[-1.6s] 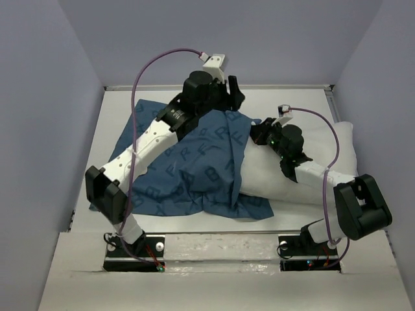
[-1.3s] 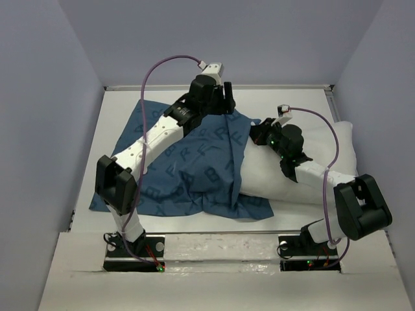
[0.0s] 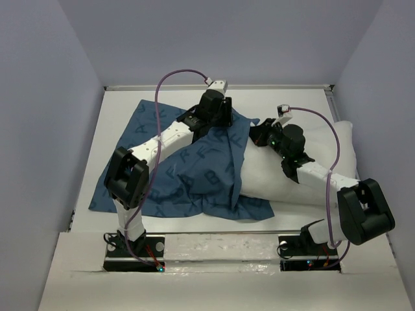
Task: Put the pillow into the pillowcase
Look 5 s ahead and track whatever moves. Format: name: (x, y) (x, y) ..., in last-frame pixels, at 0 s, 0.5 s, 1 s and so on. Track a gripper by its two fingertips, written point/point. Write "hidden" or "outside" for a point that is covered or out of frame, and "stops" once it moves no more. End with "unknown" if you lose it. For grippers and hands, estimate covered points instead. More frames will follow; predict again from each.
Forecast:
white pillow: (293, 163) (282, 157) (271, 152) (276, 154) (280, 155) (274, 157) (268, 158) (260, 153) (250, 138) (233, 138) (233, 141)
blue lettered pillowcase: (178, 162) (182, 146) (185, 130) (191, 125) (188, 128) (185, 129) (181, 129) (177, 136) (176, 151) (159, 166) (162, 168)
robot's left gripper: (221, 117)/(233, 118) (247, 118)/(247, 118) (255, 115)/(255, 115) (220, 124)/(240, 126) (196, 167)/(214, 171) (205, 155)/(215, 158) (215, 154)/(215, 154) (224, 151)/(224, 151) (233, 151)/(233, 151) (196, 145)/(213, 149) (174, 124)/(193, 121)
robot's right gripper: (246, 128)/(246, 128) (238, 127)/(238, 127) (227, 105)/(227, 105) (243, 109)/(244, 109) (245, 109)/(257, 111) (236, 145)/(254, 138) (229, 155)/(229, 155) (218, 125)/(218, 125) (225, 120)/(225, 120) (200, 142)/(206, 141) (244, 130)/(261, 129)

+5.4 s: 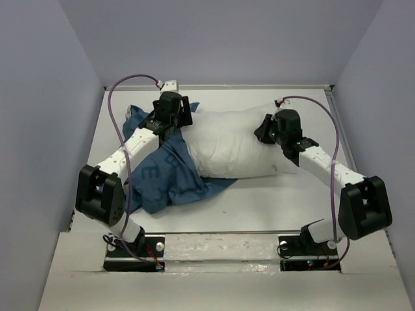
white pillow: (233, 141) (206, 184) (209, 187) (213, 188) (220, 183) (220, 183) (217, 182) (207, 181) (207, 181) (207, 181) (198, 174)
blue lettered pillowcase: (162, 168) (131, 177) (134, 184) (140, 168) (174, 120) (177, 118) (178, 116) (174, 114) (174, 114) (174, 114) (185, 116)
robot's left gripper: (170, 118)/(188, 116) (179, 102)/(198, 103) (146, 133)/(167, 134) (189, 131)/(189, 131) (222, 101)/(240, 107) (204, 133)/(226, 138) (202, 147)/(202, 147) (195, 146)/(195, 146) (196, 145)/(196, 145) (197, 144)/(199, 144) (202, 136)/(207, 136)
robot's right gripper: (254, 131)/(257, 131) (234, 180)/(239, 178) (209, 154)/(226, 141) (212, 160)/(212, 160) (225, 160)/(225, 160) (237, 118)/(247, 115) (237, 118)/(246, 114) (228, 126)/(237, 120) (225, 118)/(231, 114) (223, 112)/(223, 112) (231, 128)/(231, 128)

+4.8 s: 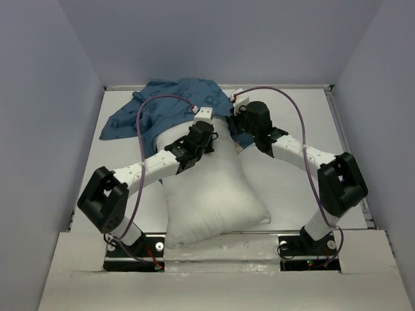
white pillow: (207, 181) (179, 158) (159, 141) (162, 141) (180, 147) (236, 159) (244, 159) (249, 156) (270, 149) stops
blue lettered pillowcase: (175, 114) (205, 120) (227, 121) (227, 112) (225, 109) (215, 104) (214, 105) (214, 106) (219, 104) stops
robot's left gripper: (204, 139)/(209, 139) (190, 124)/(193, 123) (199, 127)/(204, 126) (129, 111)/(150, 102) (152, 143)/(152, 143) (230, 167)/(241, 167) (179, 118)/(192, 114) (177, 140)/(186, 138) (203, 131)/(212, 133) (201, 131)/(208, 132) (207, 128)/(211, 129)
robot's right gripper: (230, 119)/(230, 119) (231, 154)/(231, 154) (236, 152)/(236, 152) (243, 127)/(243, 127) (244, 110)/(244, 110) (235, 104)/(248, 102) (231, 115)/(248, 108) (236, 143)/(236, 143) (257, 135)/(257, 135) (256, 135)/(256, 135) (245, 138)/(259, 134)

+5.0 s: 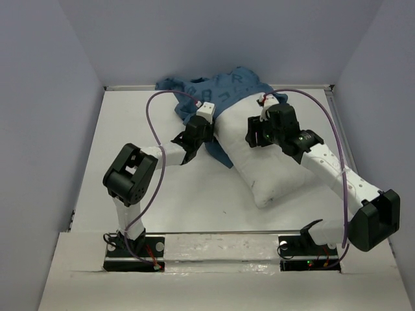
white pillow: (270, 149) (267, 149) (246, 130) (231, 117) (230, 122) (237, 153) (235, 155) (240, 159) (238, 172) (243, 168) (263, 161)
blue lettered pillowcase: (219, 104) (219, 104) (183, 124) (165, 151) (173, 177) (166, 187) (162, 185) (156, 185) (155, 175) (161, 155) (177, 135)
robot's left gripper: (206, 128)/(212, 129) (206, 132)/(206, 132) (213, 142)/(213, 142) (231, 150)/(231, 150) (220, 125)/(234, 134) (177, 130)/(193, 131) (169, 137)/(180, 138) (175, 134)/(177, 135) (196, 124)/(196, 124) (215, 130)/(215, 130) (233, 134)/(233, 134)
robot's right gripper: (246, 137)/(259, 134) (228, 139)/(247, 131) (215, 127)/(215, 127) (201, 113)/(202, 113) (227, 142)/(227, 142) (213, 173)/(214, 172) (204, 162)/(217, 151) (193, 142)/(202, 129) (200, 147)/(200, 147) (202, 119)/(202, 119) (229, 114)/(229, 114)

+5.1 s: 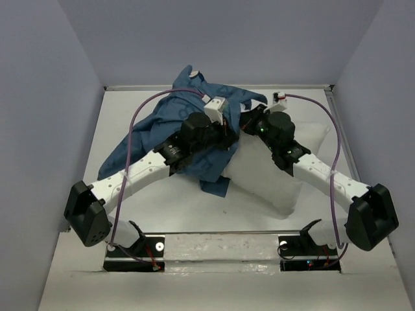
white pillow: (271, 159) (277, 152) (274, 152) (274, 152) (274, 152) (270, 150) (252, 141) (250, 149) (250, 154) (253, 165) (253, 186)
blue lettered pillowcase: (183, 132) (185, 124) (185, 123) (185, 123) (185, 123) (181, 126) (157, 143) (161, 146) (158, 154) (157, 155) (181, 157)
robot's left gripper: (238, 137)/(238, 137) (222, 145)/(242, 154) (171, 175)/(189, 174) (201, 155)/(216, 158) (205, 151)/(208, 152) (210, 148)/(210, 148) (221, 154)/(221, 154) (223, 156)/(223, 156) (211, 168)/(211, 168) (208, 173)/(216, 177) (199, 118)/(219, 126)
robot's right gripper: (237, 112)/(237, 112) (249, 110)/(249, 110) (247, 106)/(262, 110) (227, 139)/(243, 135) (228, 146)/(245, 140) (224, 149)/(239, 141) (222, 125)/(223, 125) (212, 135)/(225, 134) (226, 90)/(243, 78) (229, 138)/(230, 135) (241, 142)/(241, 142)

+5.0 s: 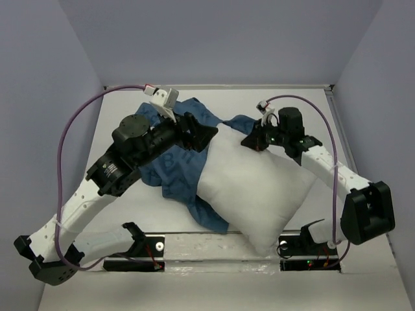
white pillow: (253, 185) (252, 194) (251, 194) (250, 193) (239, 183) (235, 168) (235, 168) (237, 173) (228, 182) (213, 192) (213, 192)
blue lettered pillowcase: (182, 157) (166, 159) (166, 159) (166, 159) (166, 144) (170, 128) (178, 125) (183, 124) (184, 123) (180, 124) (180, 124)
robot's left gripper: (199, 118)/(219, 126) (212, 127)/(229, 137) (211, 122)/(222, 129) (233, 122)/(233, 122) (245, 125)/(245, 125) (220, 138)/(241, 144) (169, 195)/(186, 188) (177, 175)/(181, 173) (170, 161)/(170, 161) (154, 167)/(154, 167) (159, 168)/(159, 168)
robot's right gripper: (241, 142)/(241, 142) (243, 151)/(243, 151) (243, 151)/(243, 151) (240, 146)/(240, 146) (228, 131)/(228, 131) (238, 121)/(238, 121) (241, 121)/(241, 121) (242, 123)/(242, 123) (230, 152)/(231, 152) (246, 135)/(259, 133) (247, 139)/(258, 136)

